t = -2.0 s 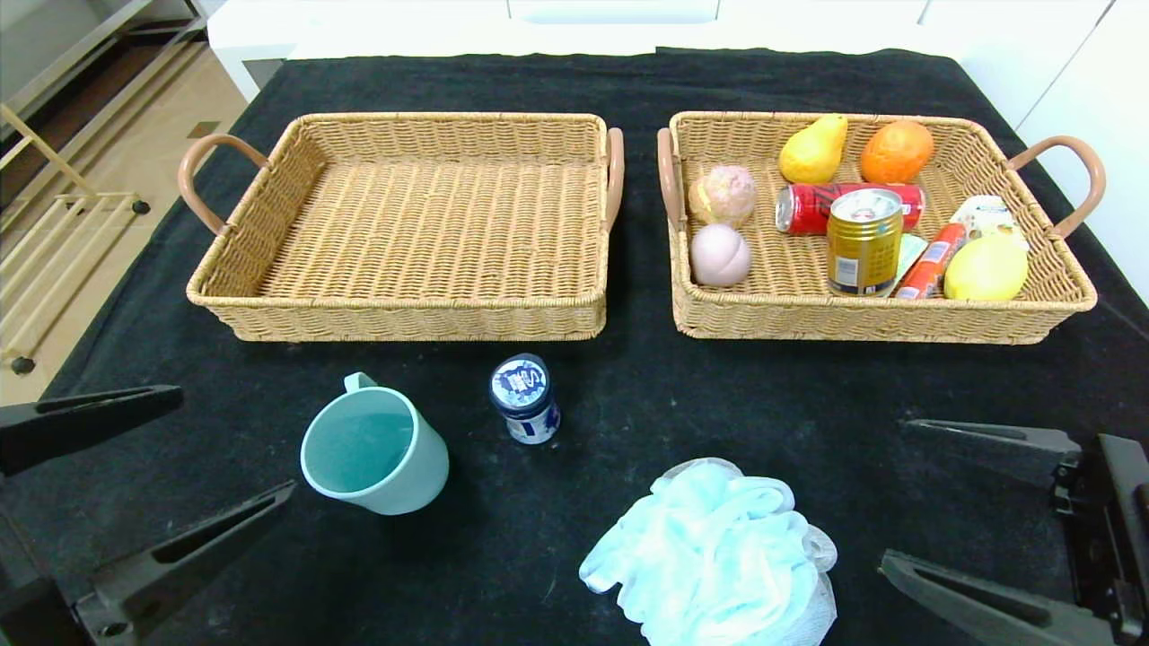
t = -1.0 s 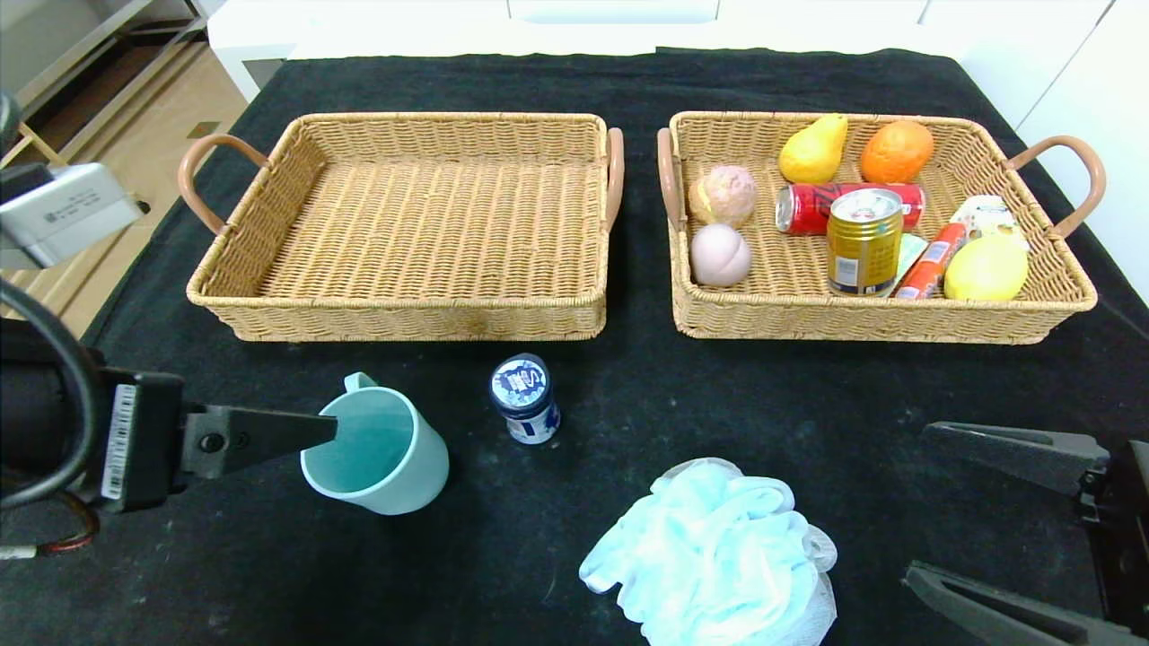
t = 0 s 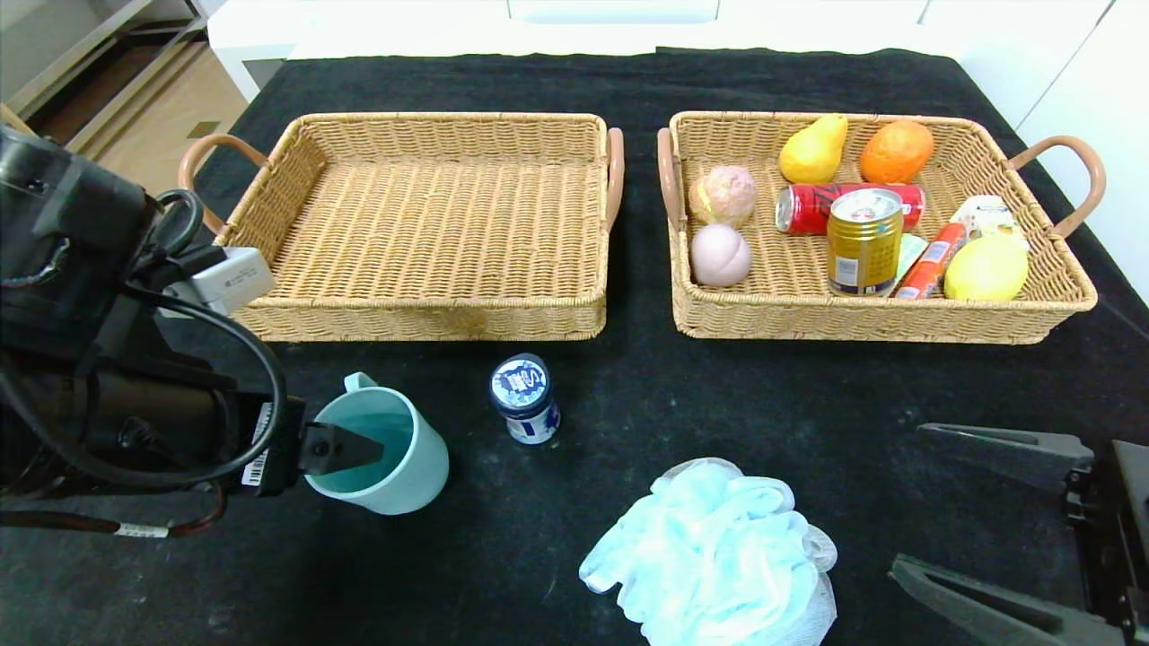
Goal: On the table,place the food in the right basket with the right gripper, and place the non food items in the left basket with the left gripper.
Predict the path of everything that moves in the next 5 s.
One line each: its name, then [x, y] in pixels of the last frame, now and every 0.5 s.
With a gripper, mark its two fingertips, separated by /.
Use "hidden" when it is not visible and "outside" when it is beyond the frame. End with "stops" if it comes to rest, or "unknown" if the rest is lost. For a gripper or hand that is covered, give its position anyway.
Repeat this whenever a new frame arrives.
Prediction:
teal mug: [375, 447] [375, 447] [375, 447] [373, 444] [369, 438] [365, 433] [315, 378] [288, 308] [311, 212] [348, 162] [401, 163]
left gripper: [377, 441]/[384, 450] [392, 438]/[399, 447] [377, 443]/[387, 450] [363, 441]/[373, 448] [354, 434]/[364, 440] [345, 428]/[354, 433] [297, 375]/[307, 379] [269, 309]/[280, 312] [292, 222]/[302, 224] [331, 175]/[341, 177] [390, 172]/[398, 176]
right gripper: [916, 429]/[890, 567] [914, 424]/[889, 558] [915, 424]/[887, 556] [914, 425]/[886, 557] [912, 428]/[885, 558] [910, 431]/[883, 560] [912, 425]/[885, 551] [915, 422]/[888, 546] stops

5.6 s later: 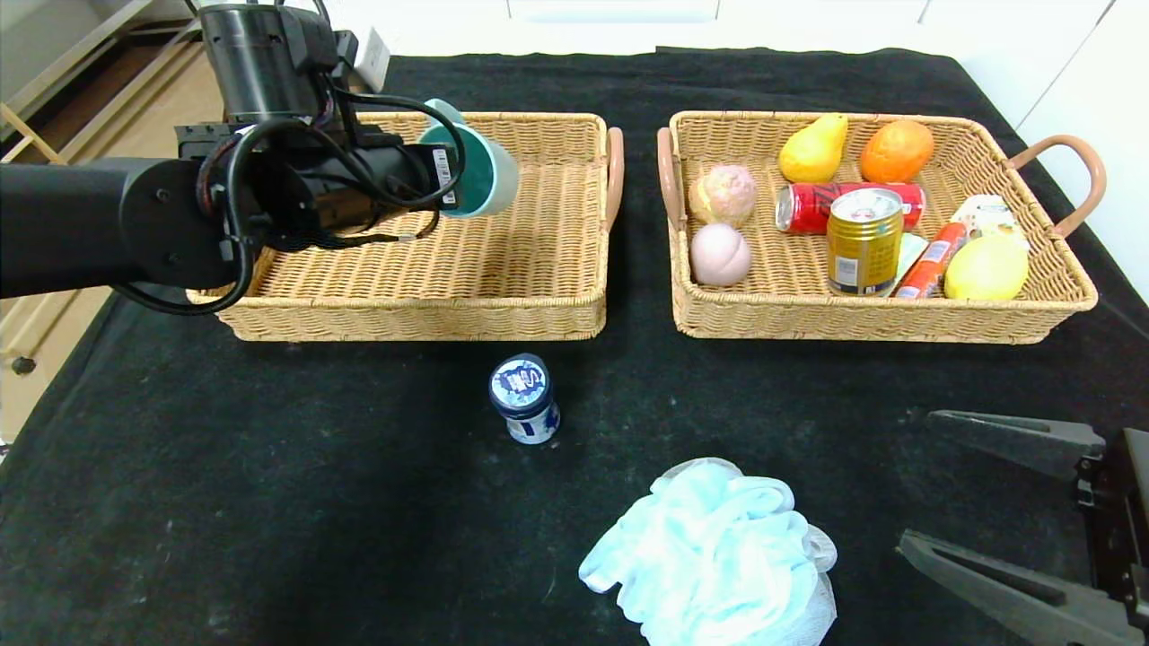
teal mug: [465, 165] [460, 183] [452, 188] stops
left gripper: [461, 169]/[467, 174] [457, 166]/[476, 177] [461, 155]/[487, 172] [486, 173]/[531, 210] [523, 248]/[607, 311] [568, 355]/[687, 447] [621, 453]/[754, 551] [643, 504]/[765, 597] [651, 525]/[762, 617] [660, 543]/[764, 624] [683, 563]/[746, 618]
right gripper: [926, 415]/[898, 542] [924, 416]/[895, 542] [925, 419]/[895, 546] [930, 415]/[899, 540] [941, 398]/[907, 514] [954, 378]/[915, 476] [969, 361]/[927, 450] [983, 353]/[941, 441] stops

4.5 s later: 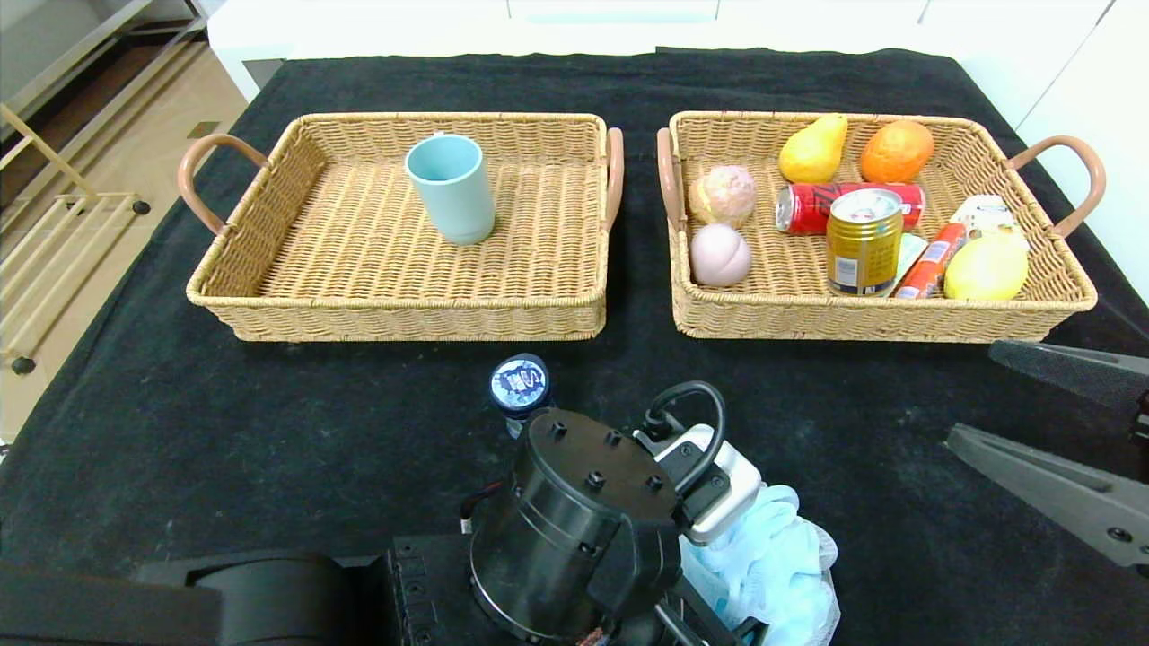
light blue bath pouf: [722, 567] [722, 564] [725, 556] [728, 554] [728, 537] [723, 486] [651, 344] [570, 204] [527, 163] [508, 148] [500, 147]
left gripper: [659, 542]/[765, 624] [681, 561]/[747, 619] [697, 574]/[727, 603] [703, 579]/[717, 595] [696, 566]/[709, 581] [675, 526]/[688, 542] [618, 395]/[630, 409] [555, 259]/[565, 269] [523, 209]/[533, 218] [511, 188]/[520, 197] [508, 180]/[517, 189]

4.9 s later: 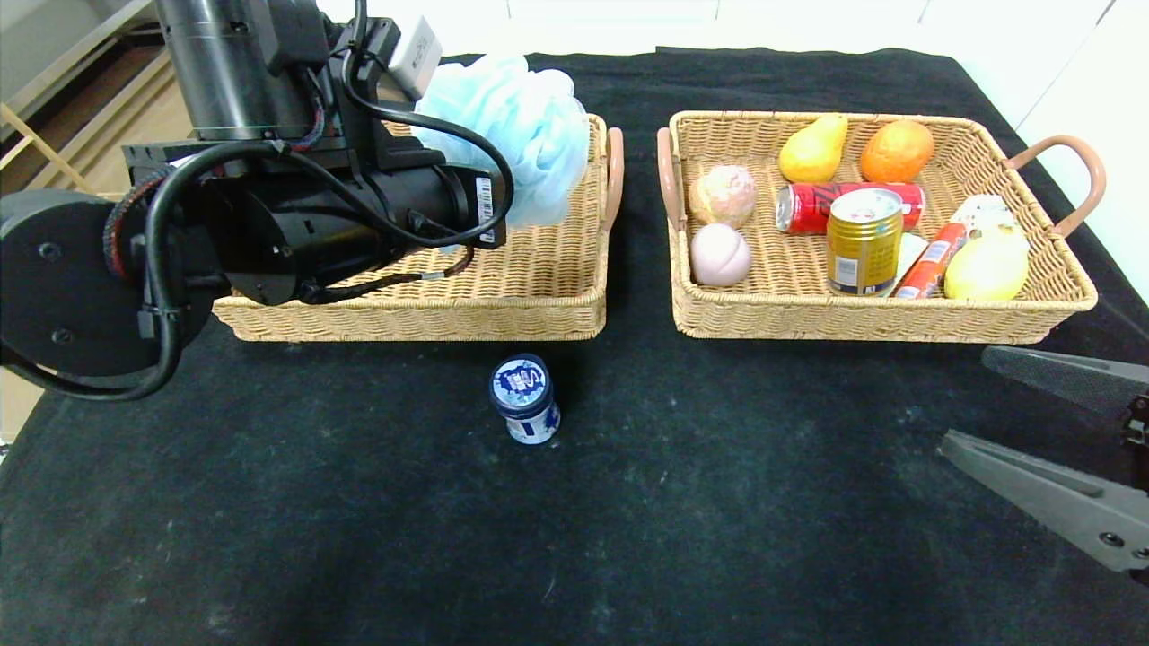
light blue bath pouf: [499, 144] [503, 169] [507, 194] [506, 221] [504, 234] stops
left gripper: [506, 179]/[515, 188] [517, 187]/[526, 196] [527, 194]/[536, 203] [515, 187]/[544, 209] [501, 185]/[548, 217] [501, 209]/[552, 247] [506, 270]/[565, 304] [502, 325]/[576, 343] [501, 362]/[583, 367] [501, 386]/[583, 388] [499, 397]/[571, 396]

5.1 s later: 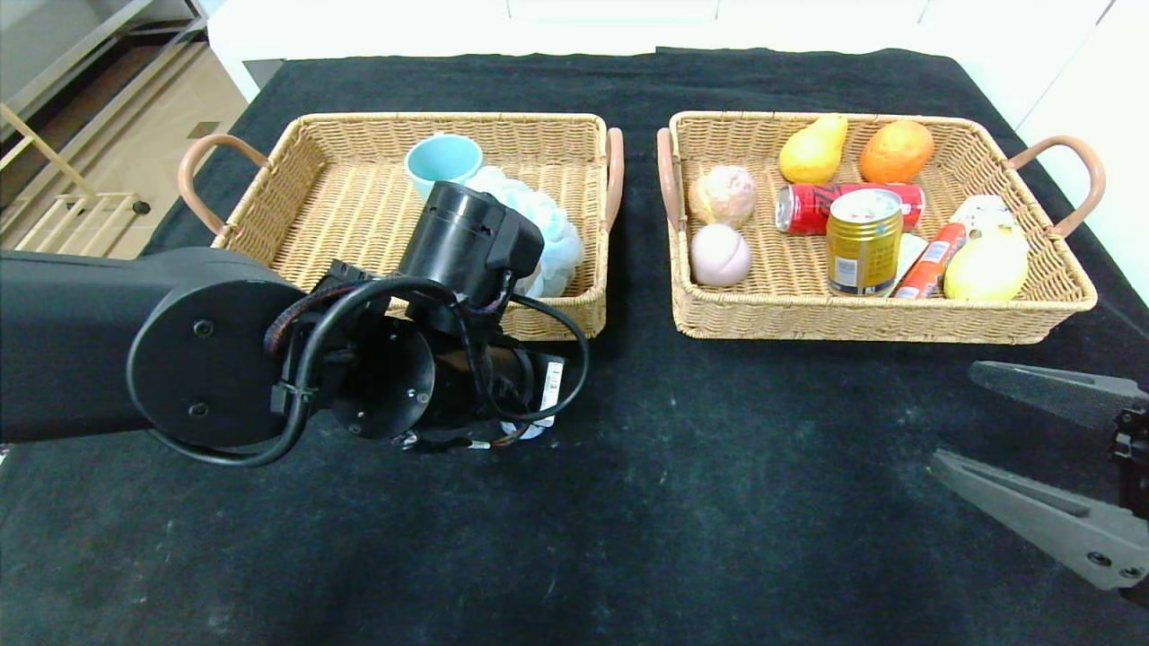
left gripper: [499, 398]/[569, 397] [501, 400]/[557, 398] [545, 395]/[597, 402] [612, 388]/[659, 409] [679, 381]/[720, 415] [729, 390]/[770, 427] [745, 400]/[787, 435] [747, 406]/[790, 440] stops
right gripper: [971, 370]/[930, 461] [964, 371]/[925, 461] [985, 360]/[945, 453] [1015, 344]/[976, 440] [1046, 327]/[1006, 427] [1090, 305]/[1051, 406] [1102, 296]/[1066, 398] [1101, 297]/[1064, 399] [1095, 300]/[1057, 400] [1089, 303]/[1049, 401] [1082, 308]/[1041, 403]

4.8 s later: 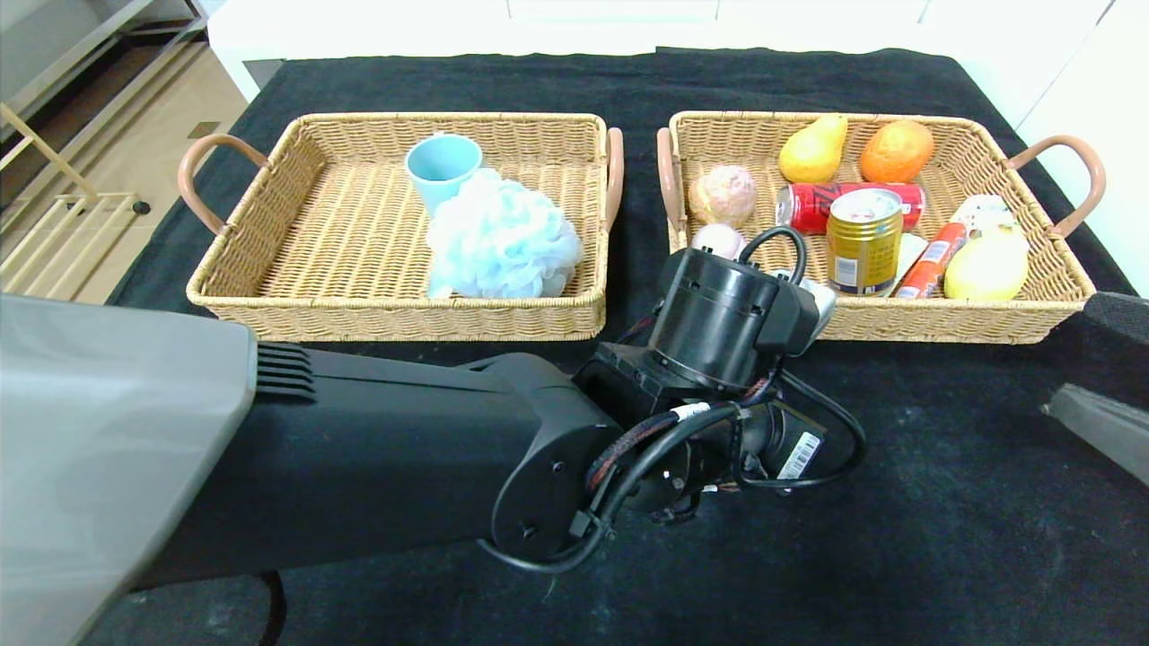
left gripper: [747, 413]/[792, 445] [733, 408]/[801, 455] [715, 408]/[804, 472] [679, 413]/[772, 489] [600, 413]/[690, 497] [522, 413]/[609, 506] [468, 404]/[555, 495] [442, 391]/[532, 474] [445, 391]/[535, 475] [441, 387]/[533, 468] [436, 385]/[529, 466]
right gripper: [1086, 305]/[1045, 402] [1080, 309]/[1039, 405] [1088, 309]/[1049, 410] [1091, 315]/[1056, 420] [1059, 333]/[1021, 431] [1026, 351]/[986, 442] [1000, 362]/[957, 446] [983, 365]/[934, 437] [962, 352]/[901, 396] [841, 345]/[823, 353] [798, 354]/[778, 368]

